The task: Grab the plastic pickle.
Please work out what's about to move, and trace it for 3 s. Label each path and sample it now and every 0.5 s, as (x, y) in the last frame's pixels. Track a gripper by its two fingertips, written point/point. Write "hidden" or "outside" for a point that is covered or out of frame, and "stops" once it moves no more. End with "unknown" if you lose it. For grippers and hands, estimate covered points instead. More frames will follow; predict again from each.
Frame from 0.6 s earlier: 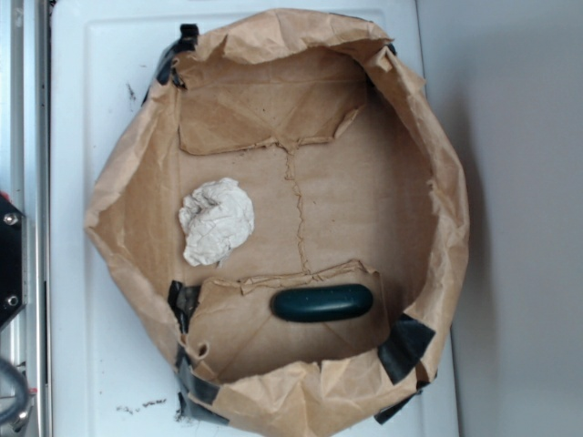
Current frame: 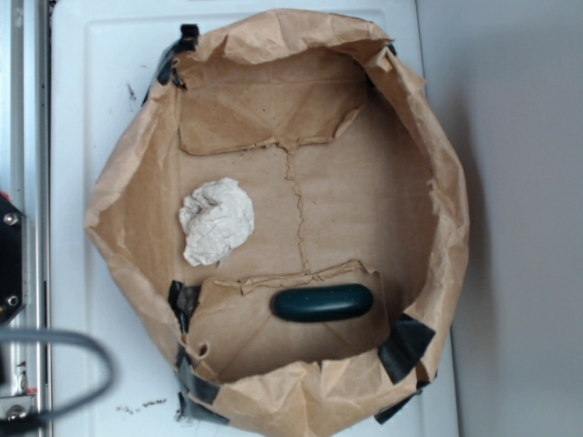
dark green plastic pickle: (322, 303) (322, 303) (322, 303) (322, 303) (328, 299) (334, 294) (338, 291)
black robot gripper: outside outside (263, 166)/(263, 259) (306, 172)/(306, 246) (335, 191)/(333, 257) (360, 214)/(355, 274) (375, 228)/(369, 284)

